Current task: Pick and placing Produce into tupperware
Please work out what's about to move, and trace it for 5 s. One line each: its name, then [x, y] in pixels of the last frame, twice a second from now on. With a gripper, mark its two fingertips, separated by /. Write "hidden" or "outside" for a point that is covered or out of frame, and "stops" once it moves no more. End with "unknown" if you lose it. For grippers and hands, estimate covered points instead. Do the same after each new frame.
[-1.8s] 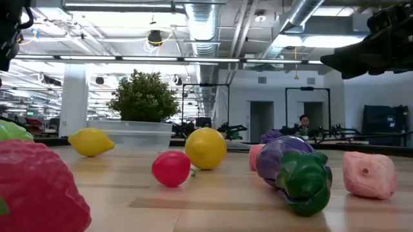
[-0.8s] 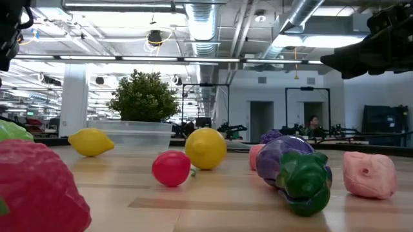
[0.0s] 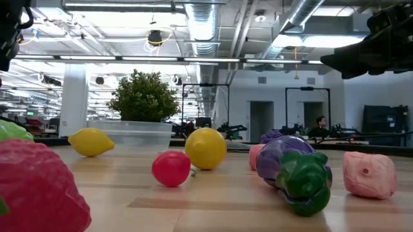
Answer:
robot's left gripper: outside outside outside outside outside outside outside [110, 71]/[112, 60] [103, 51]/[91, 38] [84, 44]/[62, 25] [71, 40]/[44, 16]
robot's right gripper: [335, 53]/[321, 61] [335, 53]/[321, 61] [335, 53]/[321, 61] [335, 53]/[321, 61] [334, 51]/[320, 63] [334, 49]/[320, 63] [334, 50]/[320, 62] [333, 38]/[320, 59] [333, 32]/[320, 53] [334, 31]/[320, 53] [332, 35]/[320, 56]

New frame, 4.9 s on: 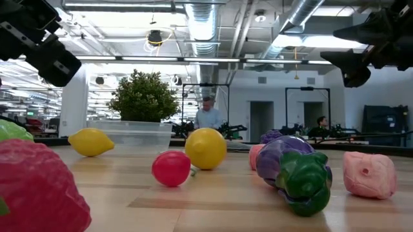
yellow lemon: [91, 142] [91, 142] [91, 142] [91, 142] [91, 142] [99, 142] [108, 143] [127, 144] [157, 145] [195, 145] [227, 145]
robot's left gripper: [56, 39]/[24, 13] [67, 97]/[50, 82] [64, 124]/[48, 114] [66, 139]/[52, 136] [72, 145]/[63, 145] [85, 136]/[76, 135] [84, 131]/[74, 127] [87, 118]/[76, 107] [122, 104]/[100, 110] [158, 104]/[137, 115] [193, 81]/[177, 89]
robot's right gripper: [333, 35]/[320, 56] [329, 41]/[319, 61] [329, 41]/[319, 61] [329, 42]/[319, 61] [330, 44]/[319, 62] [330, 43]/[319, 62] [331, 44]/[320, 63] [331, 44]/[320, 64] [331, 44]/[320, 63] [331, 47]/[320, 66] [331, 48]/[320, 67]

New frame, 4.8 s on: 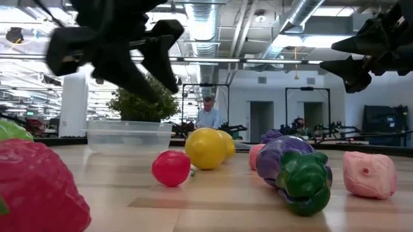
yellow lemon: [219, 146] [240, 145] [245, 144] [247, 144] [248, 144] [250, 144] [252, 144] stops
robot's left gripper: [179, 91]/[161, 101] [186, 87]/[169, 92] [155, 95]/[134, 96] [152, 94]/[131, 93] [173, 77]/[152, 77] [192, 66]/[170, 70] [216, 83]/[213, 85] [241, 118]/[243, 121] [255, 110]/[250, 118] [252, 111]/[244, 119] [249, 106]/[238, 114]
robot's right gripper: [331, 48]/[320, 67] [333, 52]/[321, 71] [339, 43]/[320, 57] [331, 49]/[314, 61] [319, 44]/[302, 56] [311, 43]/[295, 54] [304, 48]/[292, 58] [314, 61]/[300, 70] [334, 77]/[317, 86] [340, 71]/[321, 82] [342, 68]/[322, 80]

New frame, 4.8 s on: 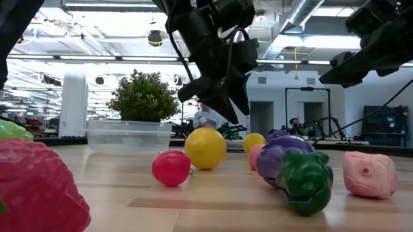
yellow lemon: [254, 144] [254, 144] [254, 144] [254, 144] [254, 144] [254, 144] [258, 144] [272, 144] stops
purple grapes: [281, 142] [281, 142] [281, 142] [281, 142] [281, 142] [281, 142] [285, 143] [300, 143] stops
robot's left gripper: [246, 114]/[235, 123] [229, 101]/[219, 105] [178, 33]/[168, 28] [123, 35]/[113, 31] [95, 41]/[82, 37] [78, 32]/[64, 27] [72, 29]/[57, 24] stops
robot's right gripper: [340, 69]/[321, 81] [329, 72]/[315, 82] [305, 77]/[295, 79] [272, 100]/[265, 101] [256, 117]/[252, 118] [254, 128]/[255, 130] [252, 135]/[255, 138] [259, 139]/[261, 142] [269, 140]/[265, 142] [274, 142]/[270, 143] [278, 146]/[274, 147]

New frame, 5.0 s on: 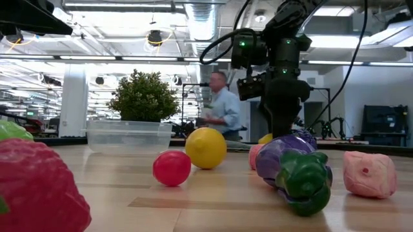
yellow lemon: [273, 144] [274, 144] [273, 144] [273, 144] [273, 144] [273, 144] [272, 144] [265, 139] [250, 126] [226, 105] [193, 75]
robot's right gripper: [278, 146]/[274, 147] [277, 146]/[273, 147] [276, 146]/[273, 147] [276, 146]/[273, 147] [276, 146]/[273, 147] [276, 146]/[273, 147] [275, 145]/[272, 147] [269, 141]/[266, 144] [252, 126]/[249, 132] [229, 99]/[224, 110] [190, 67]/[186, 78]

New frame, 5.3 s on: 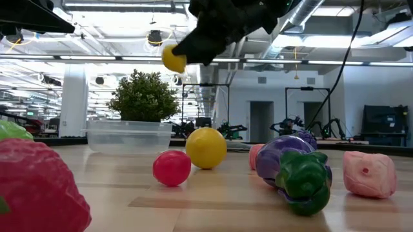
yellow lemon: [174, 59] [162, 77] [150, 96] [144, 110] [149, 114] [153, 119] [142, 127] [131, 135] [127, 138] stops
robot's left gripper: [74, 29]/[61, 25] [75, 29]/[62, 24] [74, 28]/[61, 23] [75, 29]/[61, 25] [75, 29]/[62, 25] [75, 29]/[62, 25] [75, 29]/[62, 25] [75, 29]/[62, 25] [75, 30]/[62, 27] [76, 35]/[65, 36] [76, 35]/[64, 35]
robot's right gripper: [174, 52]/[172, 61] [161, 50]/[162, 59] [138, 91]/[142, 95] [142, 106]/[146, 110] [149, 115]/[153, 119] [149, 116]/[153, 120] [149, 114]/[153, 119] [193, 111]/[191, 116] [235, 100]/[231, 104] [267, 91]/[269, 94] [295, 105]/[308, 108]

